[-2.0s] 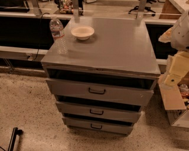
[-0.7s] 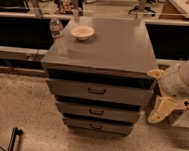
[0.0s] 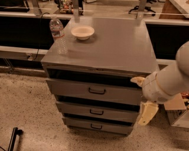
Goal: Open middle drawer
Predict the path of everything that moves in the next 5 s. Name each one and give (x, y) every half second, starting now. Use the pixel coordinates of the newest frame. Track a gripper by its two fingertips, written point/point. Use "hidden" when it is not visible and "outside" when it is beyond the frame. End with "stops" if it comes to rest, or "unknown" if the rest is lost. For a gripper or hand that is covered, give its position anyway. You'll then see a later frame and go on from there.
robot gripper: (131, 80)/(140, 124) (124, 96)/(132, 137) (120, 102)/(126, 143) (116, 105)/(122, 145) (114, 107)/(118, 145) (113, 108)/(116, 142) (115, 108)/(116, 139) (116, 104)/(116, 133) (116, 106)/(115, 129) (116, 109)/(114, 127) (115, 112)/(114, 128)

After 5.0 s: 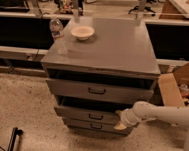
gray drawer with black handle: (97, 111) (97, 112) (97, 112) (97, 112) (97, 112) (96, 115) (96, 119) stops
robot gripper: (115, 112)/(114, 128) (115, 113)/(116, 135) (116, 111)/(117, 138) (116, 109)/(117, 139) (118, 113)/(117, 138) (118, 118)/(119, 133) (120, 132)/(120, 135) (121, 135)/(122, 138) (120, 131)/(122, 134) (117, 126)/(119, 129) (115, 122)/(116, 124)

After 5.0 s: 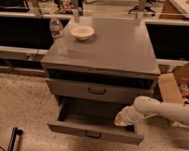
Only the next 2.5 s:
gray drawer with black handle: (95, 120) (95, 120) (95, 120) (95, 122) (94, 126) (94, 127)
robot gripper: (115, 122)/(116, 124) (115, 123)/(116, 126) (117, 127)/(118, 129) (120, 133)/(122, 135) (123, 140)/(125, 143) (125, 142)/(127, 145)

